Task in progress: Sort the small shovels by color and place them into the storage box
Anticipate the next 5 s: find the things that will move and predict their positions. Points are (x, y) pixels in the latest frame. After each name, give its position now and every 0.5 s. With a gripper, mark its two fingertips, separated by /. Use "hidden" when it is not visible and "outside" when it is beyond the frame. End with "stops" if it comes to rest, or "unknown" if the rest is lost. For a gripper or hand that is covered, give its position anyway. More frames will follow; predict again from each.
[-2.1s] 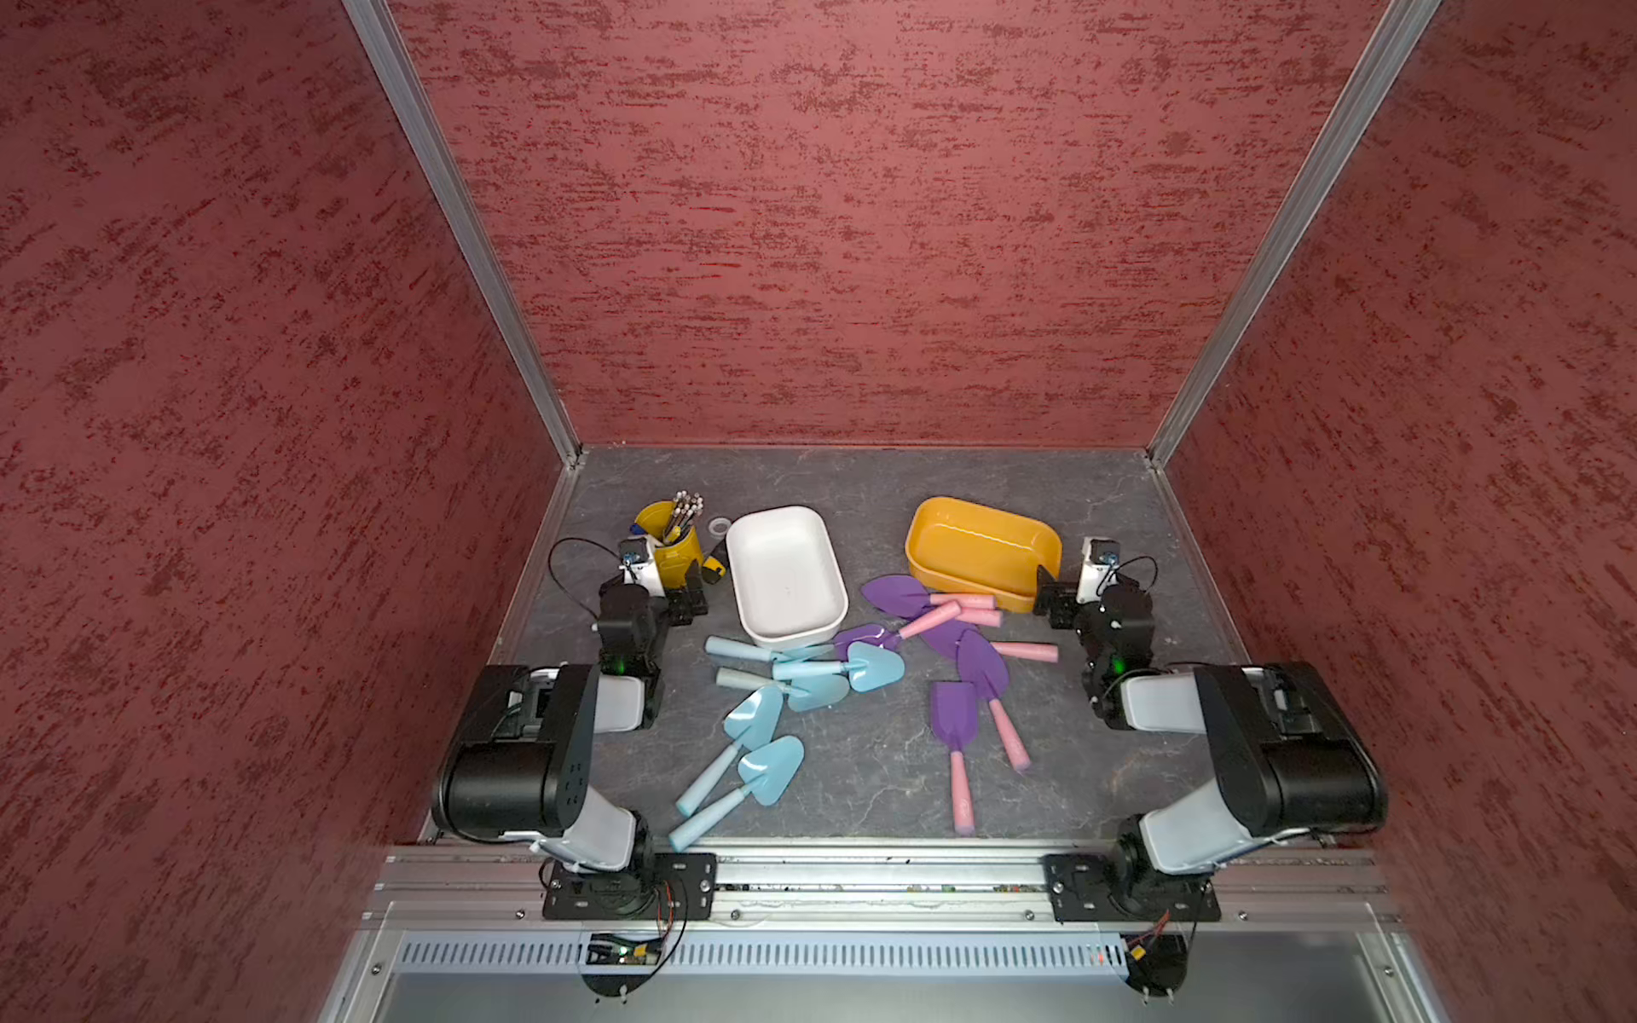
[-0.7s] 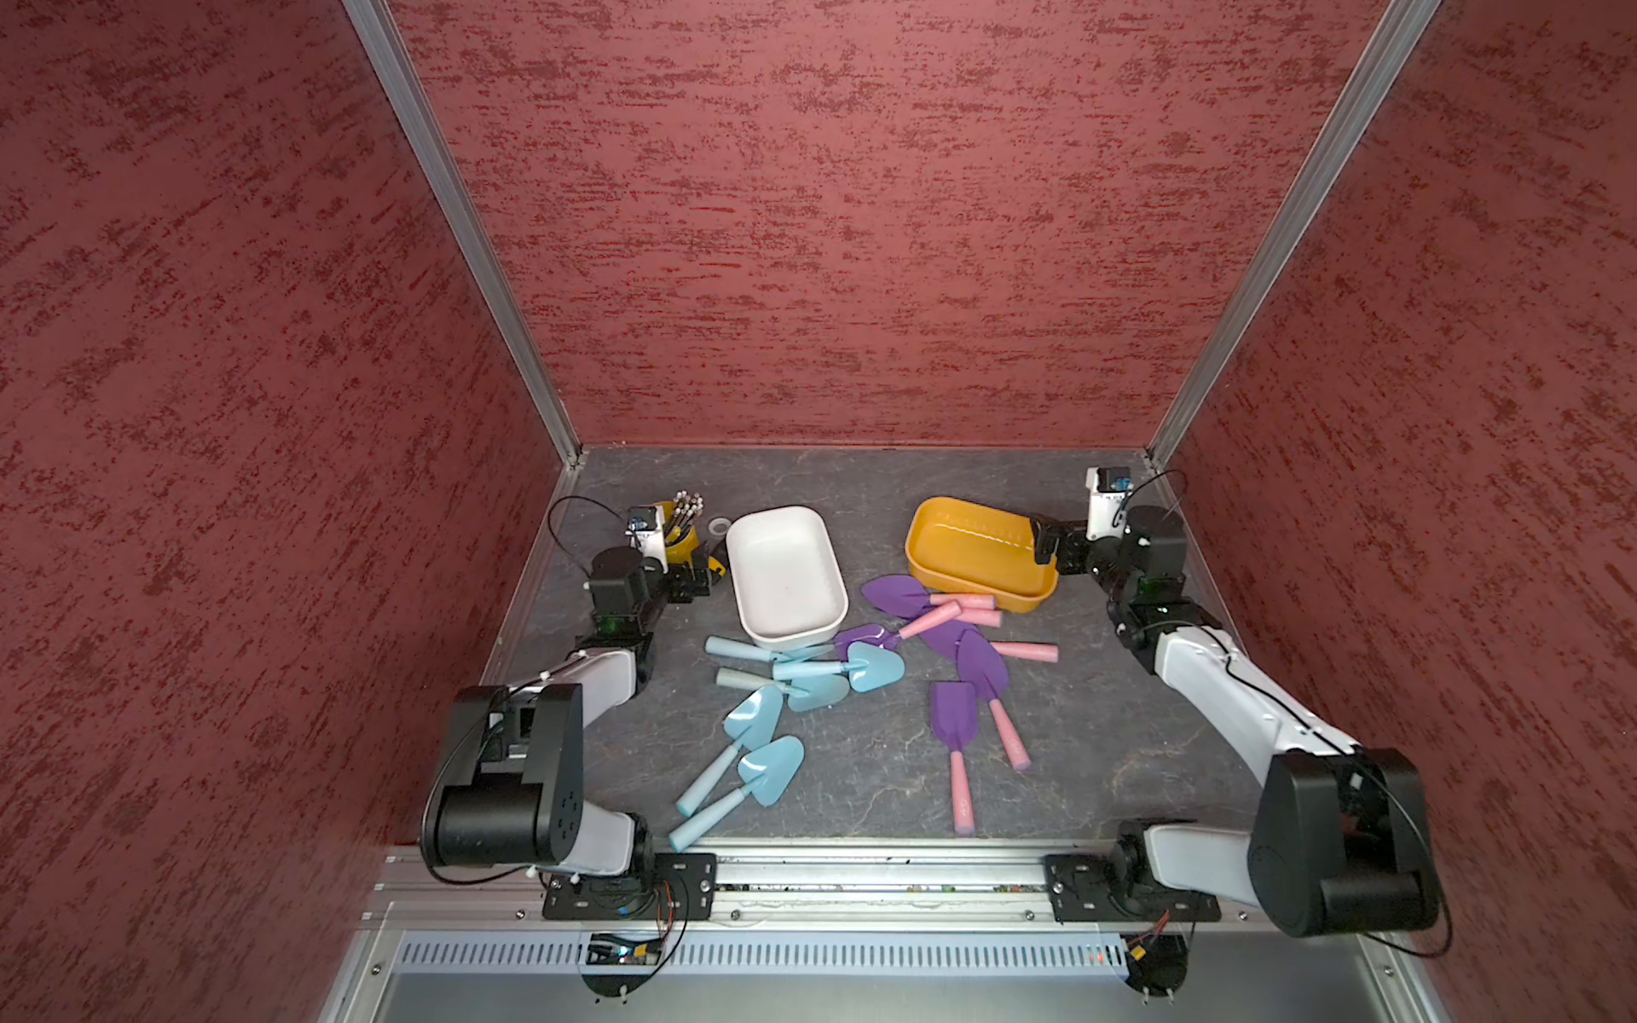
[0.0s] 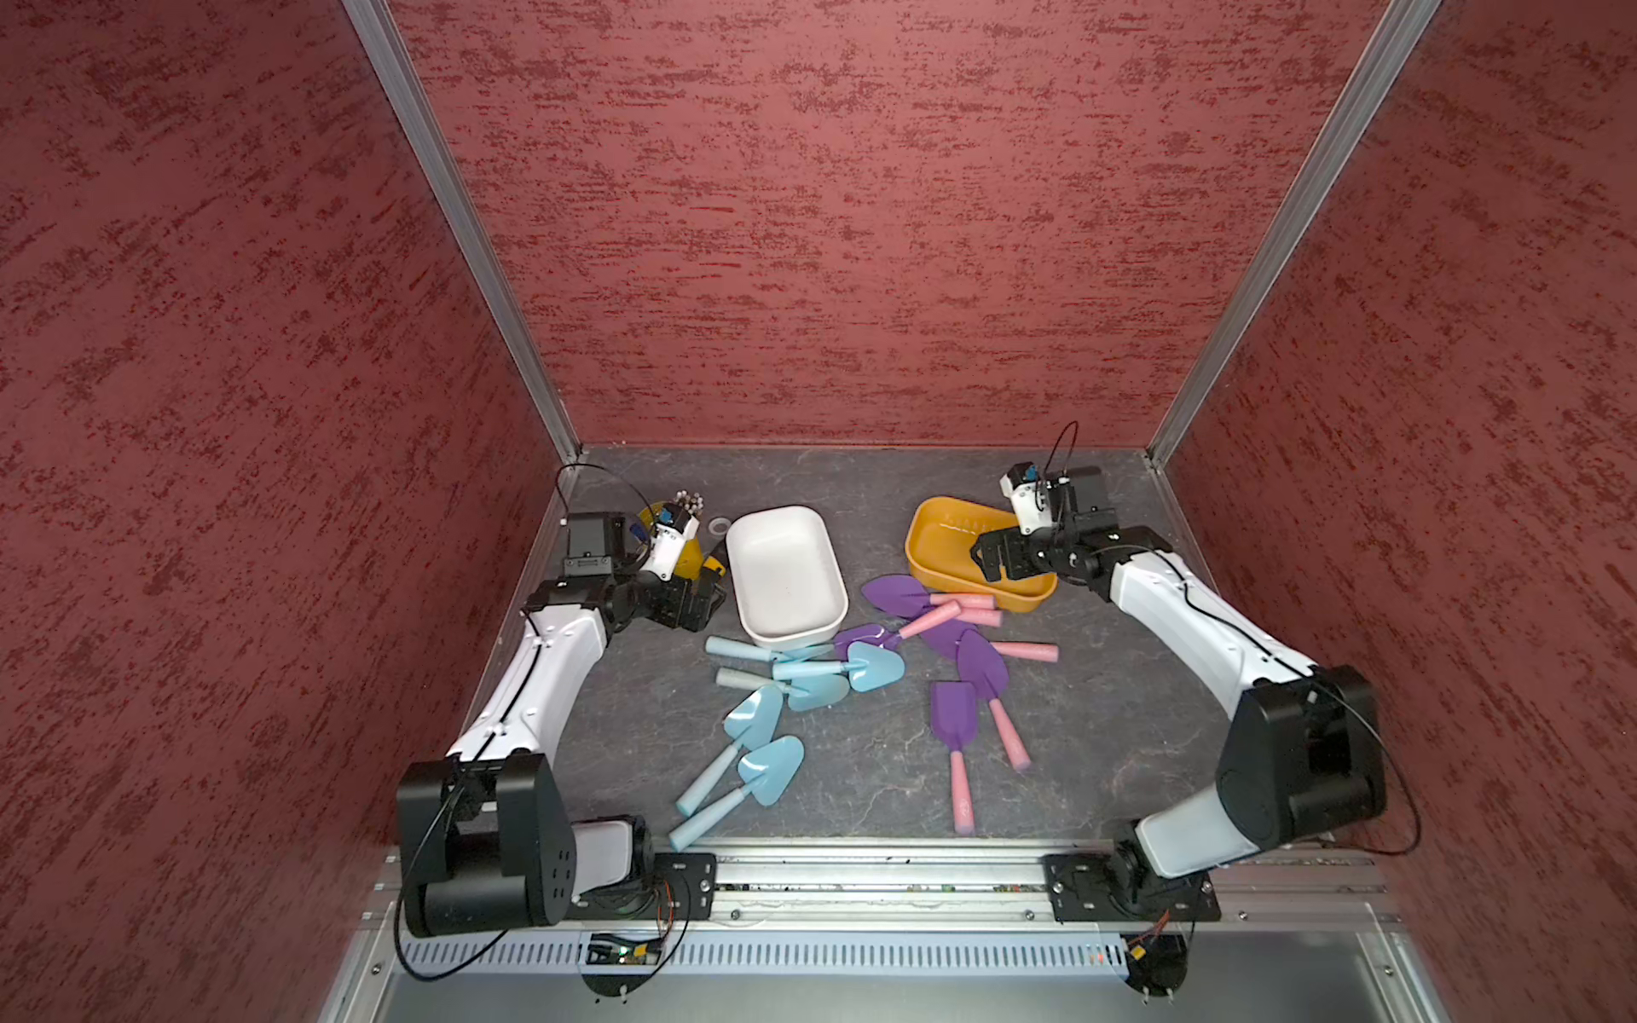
yellow storage box: (982, 552) (982, 552) (985, 554) (989, 557) (1015, 578) (1049, 604) stops
robot's left gripper: (672, 577)/(724, 596) (753, 575)/(792, 610) (771, 601)/(809, 628) (758, 599)/(798, 625) (759, 601)/(799, 626) (762, 604)/(802, 627) (770, 607)/(808, 629) (800, 620)/(827, 648) (823, 648)/(847, 682) stops
robot's right gripper: (974, 553)/(1028, 540) (969, 557)/(1009, 543) (949, 568)/(976, 556) (944, 583)/(963, 576) (955, 584)/(969, 583) (982, 590)/(994, 594) (992, 587)/(1017, 595) (995, 605)/(1021, 608) (968, 760)/(992, 760) (947, 767)/(967, 768) (952, 777)/(972, 777)

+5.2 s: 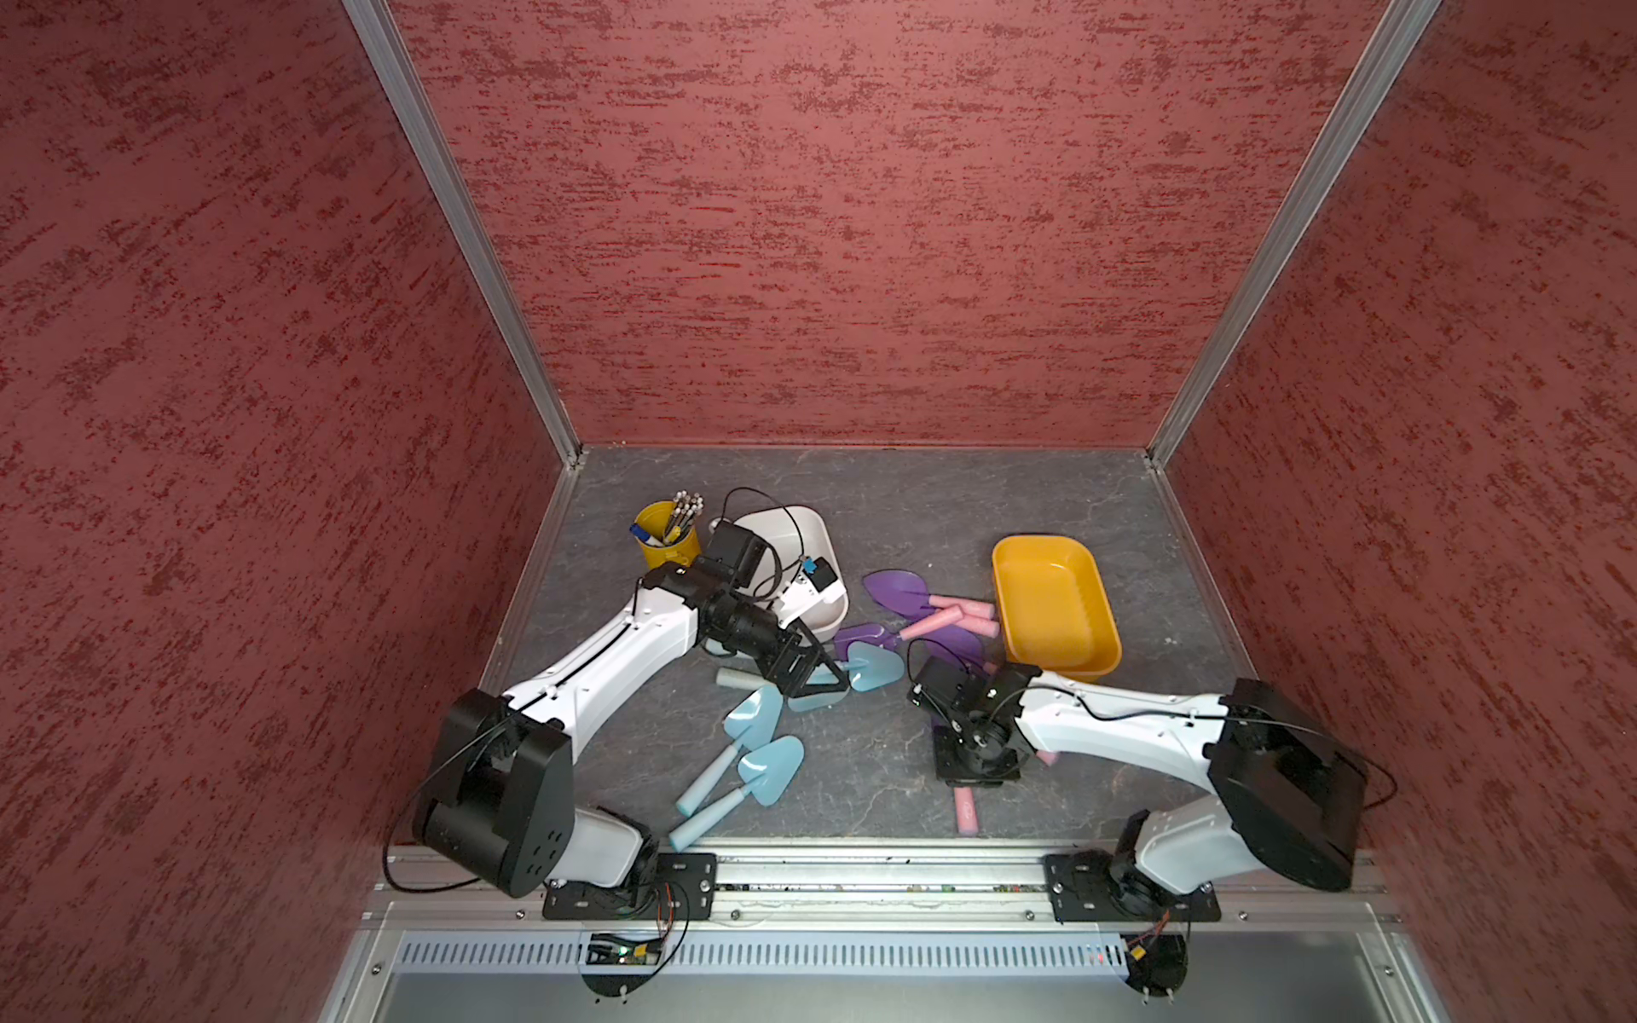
square purple shovel with pink handle: (959, 749) (962, 722) (972, 685) (1012, 618) (1031, 587) (1025, 592) (1023, 595) (1025, 599) stops
robot's left gripper: (821, 652)/(846, 686) (820, 651)/(845, 686) (823, 637)/(850, 670) (864, 576)/(897, 613) (879, 565)/(915, 596) stops
robot's right gripper: (952, 779)/(968, 779) (955, 777)/(969, 777) (967, 722)/(982, 722) (1015, 625)/(1029, 625) (1030, 608)/(1042, 610) (1025, 609)/(1037, 611) (1019, 615)/(1030, 617) (1025, 619)/(1037, 622) (1023, 627)/(1034, 629) stops

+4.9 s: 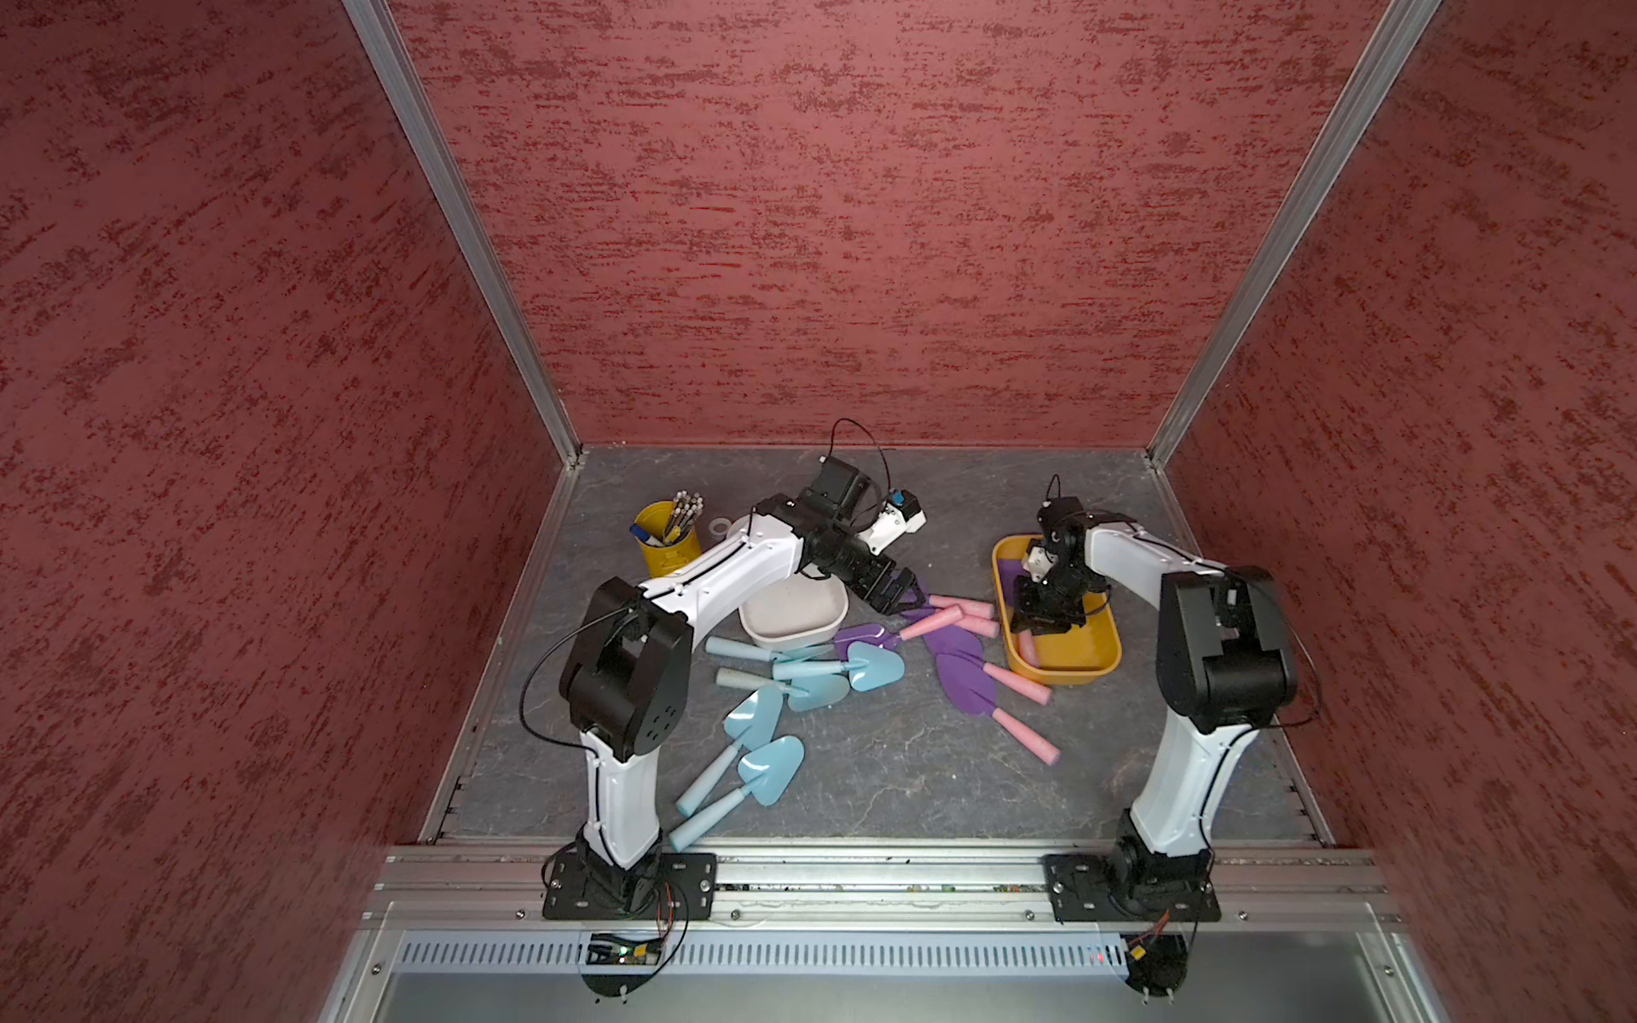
purple shovel with pink handle: (893, 632) (893, 632) (893, 632) (893, 632) (893, 632) (893, 632) (894, 632) (895, 633) (898, 632) (908, 624) (954, 616)
robot's left gripper: (885, 572)/(922, 603) (883, 573)/(921, 605) (829, 534)/(867, 567) (779, 589)/(811, 621) (732, 599)/(768, 629) (721, 599)/(758, 626) (722, 595)/(759, 620) (722, 596)/(759, 620) (722, 594)/(759, 617) (722, 592)/(759, 614) (752, 581)/(786, 605)
robot's right gripper: (1015, 629)/(1032, 632) (1013, 616)/(1039, 621) (997, 572)/(1023, 567) (937, 601)/(950, 581) (904, 627)/(906, 606) (908, 638)/(906, 620) (910, 643)/(908, 629) (906, 641)/(905, 631) (907, 636)/(906, 626) (920, 630)/(918, 619) (930, 626)/(929, 616)

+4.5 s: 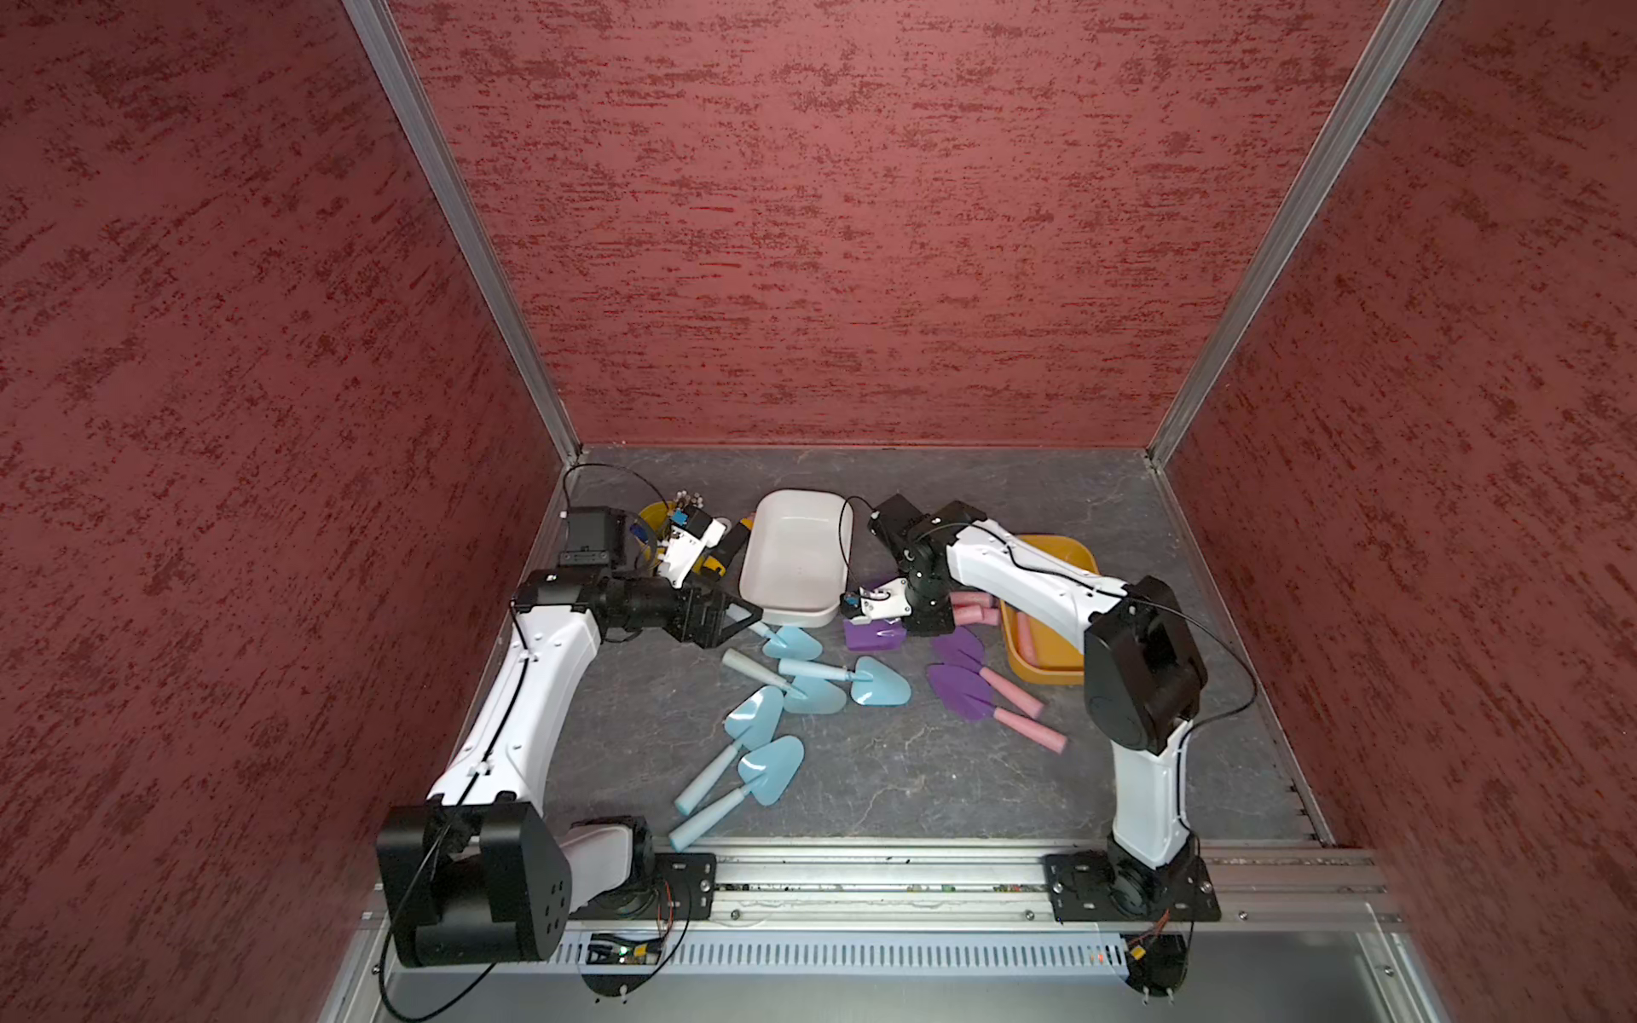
purple shovel with pink handle: (908, 624) (954, 616) (1000, 607) (1046, 598) (1051, 593) (1051, 598) (1052, 602) (1056, 606) stops
robot's left gripper: (722, 592)/(759, 614) (752, 581)/(786, 605) (842, 536)/(873, 569) (913, 539)/(946, 572) (918, 549)/(953, 580) stops
robot's right gripper: (920, 630)/(918, 619) (930, 626)/(929, 616) (990, 610)/(995, 601) (1046, 605)/(1056, 603) (1047, 599)/(1057, 600) (1049, 605)/(1059, 606) (1054, 609)/(1064, 610) (1059, 614)/(1069, 614) stops

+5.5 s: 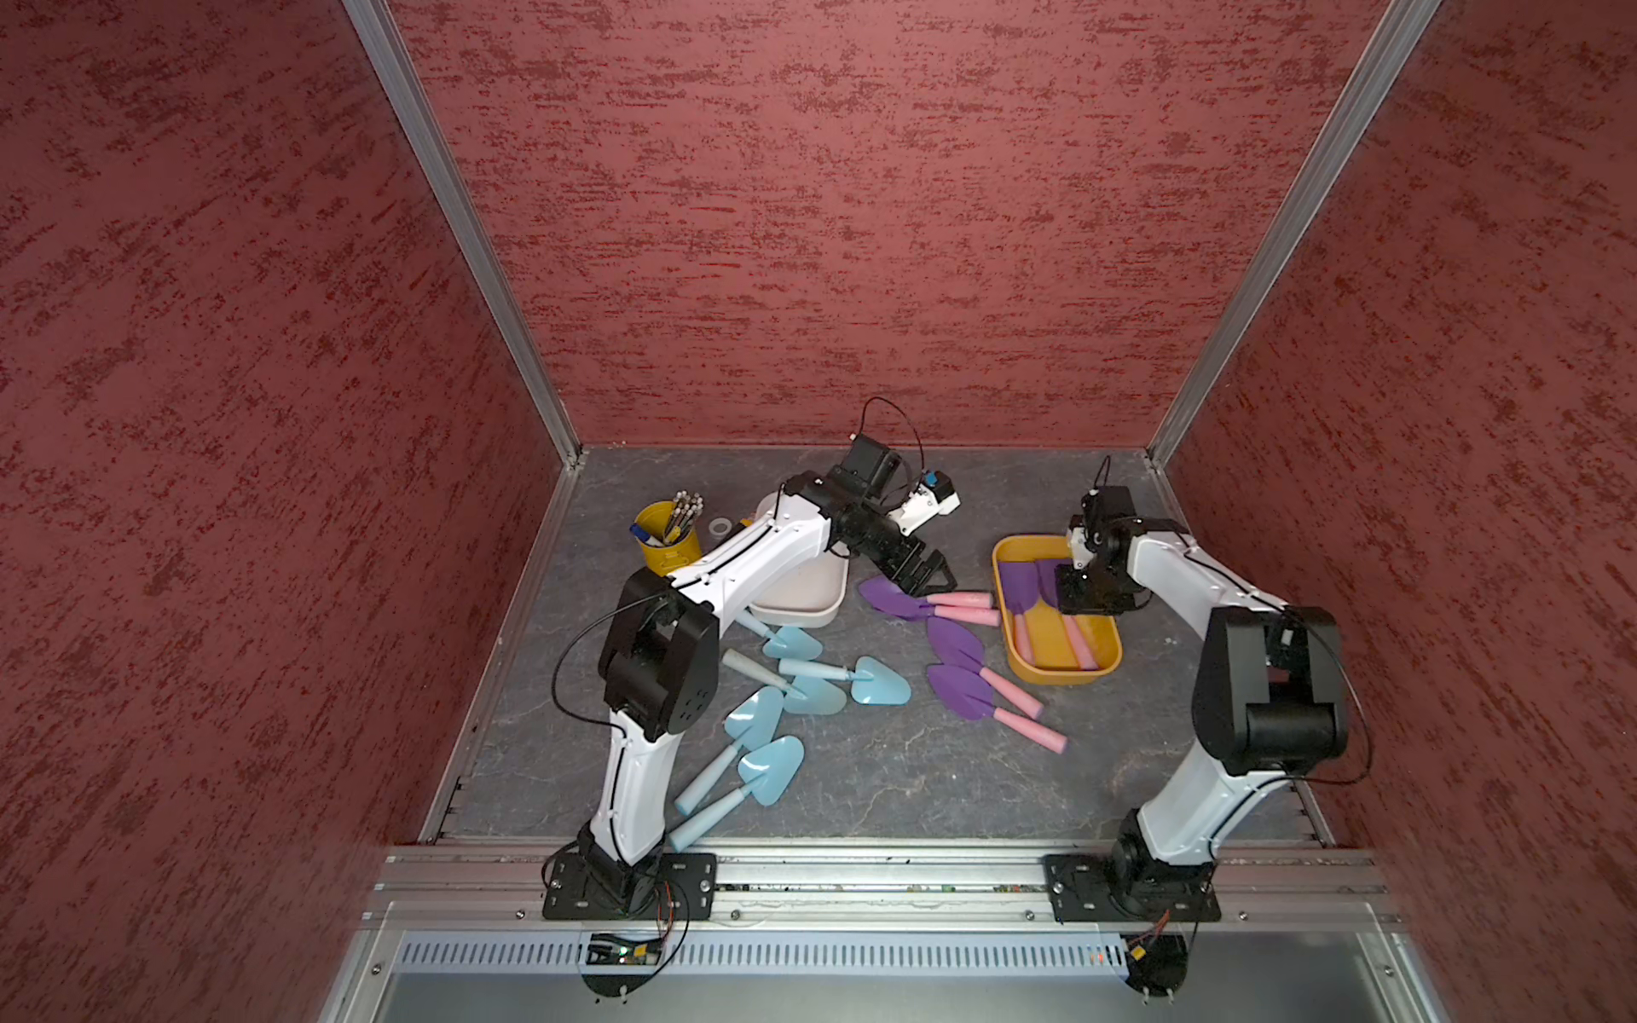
pointed purple shovel with pink handle: (990, 706) (990, 706) (990, 706) (990, 706) (990, 706) (990, 706) (990, 707) (990, 710) (989, 691) (991, 663) (1004, 630)
robot's left gripper: (919, 554)/(953, 587) (887, 536)/(920, 574) (848, 584)/(878, 622) (842, 632)/(864, 674) (828, 627)/(851, 669) (821, 624)/(846, 663) (822, 623)/(847, 662) (822, 622)/(847, 661) (823, 622)/(847, 661) (825, 615)/(851, 653) (832, 584)/(863, 618)
robot's right gripper: (1063, 607)/(1088, 607) (1065, 565)/(1090, 562) (1026, 602)/(1047, 592) (1011, 663)/(1025, 647) (1001, 707)/(1011, 692) (1008, 726)/(1017, 711) (1006, 730)/(1015, 715) (1002, 730)/(1008, 721) (996, 706)/(1002, 697) (993, 684)/(1000, 675) (1007, 636)/(1016, 630)

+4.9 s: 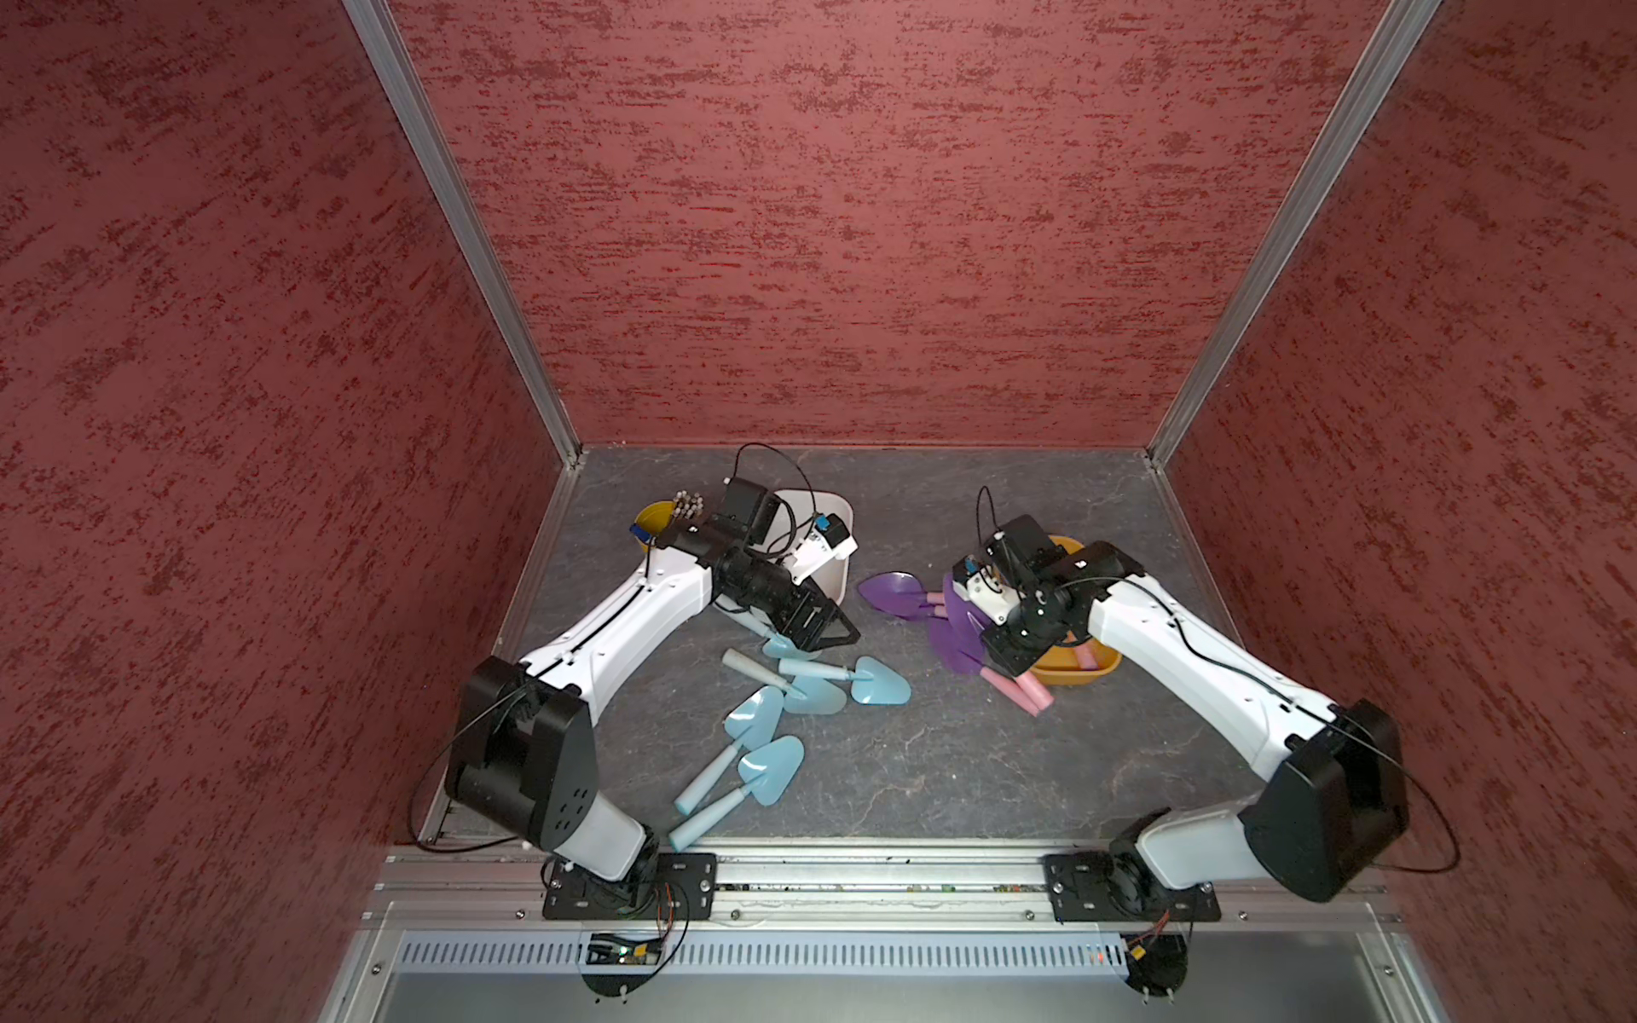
pointed purple shovel with pink handle: (992, 644) (1036, 591) (1061, 591) (1042, 594) (1031, 597) stops
robot's left gripper: (826, 603)/(856, 638) (874, 547)/(907, 583) (895, 554)/(929, 586) (888, 551)/(924, 581) (887, 550)/(922, 580) (887, 550)/(923, 580) (886, 551)/(922, 581) (885, 557)/(921, 586) (884, 555)/(920, 585) (876, 546)/(911, 581) (813, 576)/(845, 613)
robot's right gripper: (998, 656)/(1006, 649) (1043, 611)/(1054, 608) (1060, 611)/(1071, 609) (1037, 609)/(1048, 609) (1024, 614)/(1034, 615) (1018, 616)/(1028, 617) (1010, 611)/(1027, 614) (1013, 604)/(1033, 607) (1025, 589)/(1045, 592) (1018, 578)/(1038, 576) (981, 613)/(998, 603)

